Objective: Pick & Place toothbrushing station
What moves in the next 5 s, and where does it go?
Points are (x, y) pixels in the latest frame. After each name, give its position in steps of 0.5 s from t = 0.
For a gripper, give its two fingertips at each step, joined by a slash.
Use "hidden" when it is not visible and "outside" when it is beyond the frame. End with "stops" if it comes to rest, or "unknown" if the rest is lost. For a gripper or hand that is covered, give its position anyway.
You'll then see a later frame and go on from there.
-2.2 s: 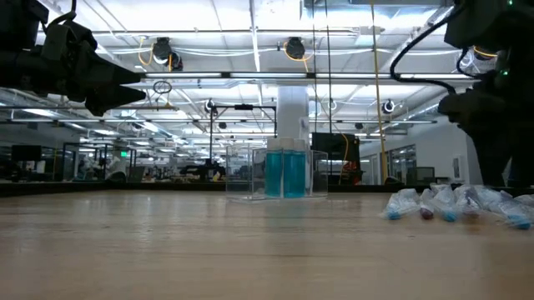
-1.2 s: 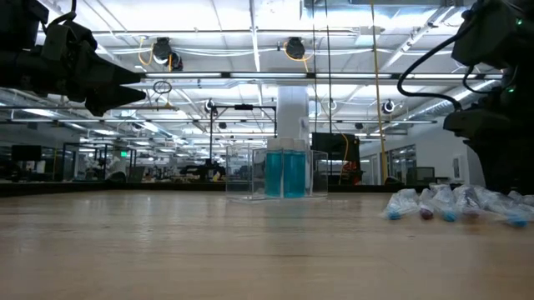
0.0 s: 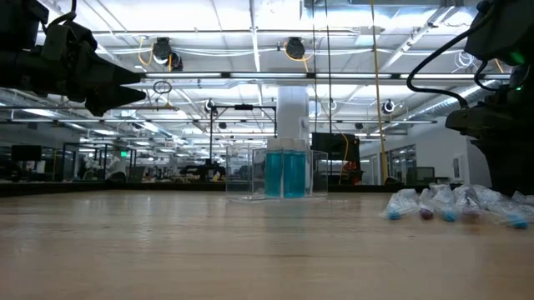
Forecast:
purple and white toothbrush: (524, 202) (521, 202) (518, 202) (503, 191) (483, 173) (456, 153) (423, 134) (389, 122) (362, 116) (337, 106) (319, 99)
wrapped blue toothbrush: (445, 203) (441, 203) (438, 203) (434, 204) stops
wrapped purple toothbrush: (427, 204) (422, 204) (417, 204) (412, 204) stops
wrapped blue toothbrush: (400, 204) (400, 204) (399, 204) (394, 204) (390, 203) stops
robot's right gripper: (510, 183)/(532, 187) (500, 181)/(515, 185) (481, 177)/(490, 179) (459, 168)/(466, 171) (428, 142)/(433, 147) (386, 103)/(389, 109) (359, 70)/(361, 77) (344, 62)/(345, 68) (333, 55)/(334, 59) (318, 48)/(319, 53) (310, 42)/(312, 46)

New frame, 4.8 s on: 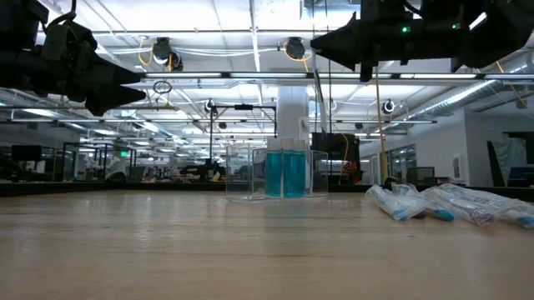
purple and white toothbrush: (321, 97) (313, 103) (309, 114) (310, 124) (314, 131) (317, 138) (318, 143) (319, 149) (317, 153) (315, 156) (314, 158)
robot's right gripper: (310, 44)/(312, 48) (312, 43)/(313, 46) (307, 65)/(309, 68) (306, 75)/(308, 78) (309, 85)/(311, 88) (313, 92)/(316, 95) (317, 100)/(320, 103) (317, 101)/(320, 104) (315, 108)/(318, 111) (314, 111)/(317, 114) (311, 122)/(314, 126)

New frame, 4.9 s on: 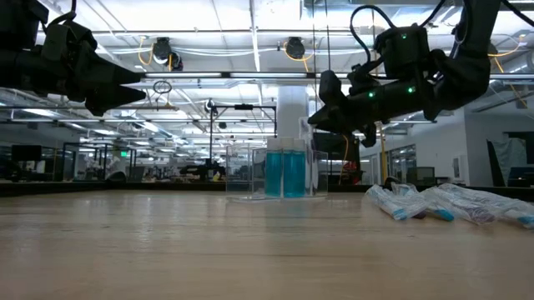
robot's right gripper: (312, 121)/(315, 125) (311, 124)/(314, 127) (310, 124)/(313, 127) (310, 124)/(313, 127) (308, 123)/(315, 129) (308, 106)/(317, 114) (312, 87)/(320, 94) (305, 24)/(306, 39) outside (377, 47)/(387, 80) (415, 126)/(433, 139)

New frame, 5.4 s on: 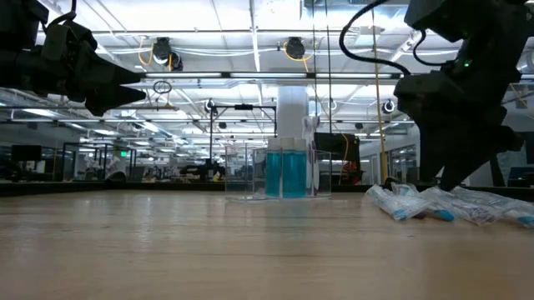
wrapped purple toothbrush: (461, 205) (467, 206) (472, 205) (473, 205) (469, 205) (465, 205) (468, 204) (476, 203) (485, 201) (487, 201) (471, 199)
wrapped blue toothbrush: (498, 207) (503, 202) (503, 202) (501, 204) (498, 205) (494, 206) (495, 206) (500, 202) (506, 198) stops
robot's right gripper: (424, 156)/(444, 166) (439, 179)/(461, 186) (433, 171)/(453, 179) (417, 170)/(437, 176) (424, 183)/(445, 189) (421, 183)/(441, 190) (423, 184)/(437, 188) (423, 184)/(434, 187) (423, 184)/(432, 186) (422, 184)/(431, 186) (403, 175)/(411, 179)

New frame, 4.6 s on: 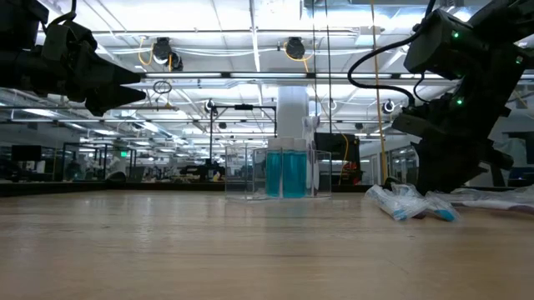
wrapped purple toothbrush: (487, 201) (467, 198) (448, 190) (428, 182) (396, 164) (390, 188) (390, 190) (390, 190) (390, 190) (393, 189) (398, 171)
wrapped blue toothbrush: (507, 197) (506, 198) (501, 199) (497, 200) (491, 200) stops
robot's right gripper: (422, 184)/(431, 186) (397, 172)/(404, 176) (387, 165)/(394, 170) (357, 137)/(362, 144) (330, 101)/(333, 110) (323, 87)/(325, 97) (311, 115)/(318, 126) (315, 180)/(320, 178) (313, 196)/(320, 193) (320, 198)/(322, 197) (319, 171)/(321, 171)

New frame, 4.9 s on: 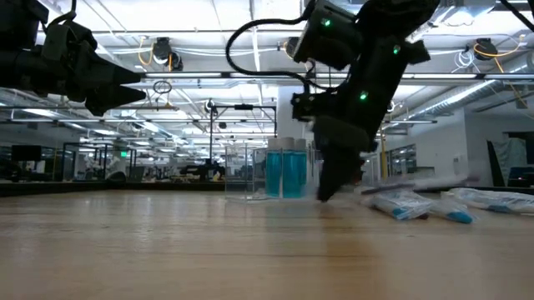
wrapped purple toothbrush: (402, 184) (382, 118) (342, 93) (322, 95) (316, 106) (310, 119) (310, 125) (310, 137) (310, 148) stops
robot's right gripper: (321, 187)/(323, 187) (306, 103)/(308, 105) (301, 56)/(303, 59) (303, 50)/(305, 54) (305, 65)/(307, 68) (297, 84)/(299, 86) (296, 89)/(298, 91) (293, 101)/(295, 103) (292, 113)/(295, 115) (293, 117)/(295, 119) (292, 121)/(297, 123)

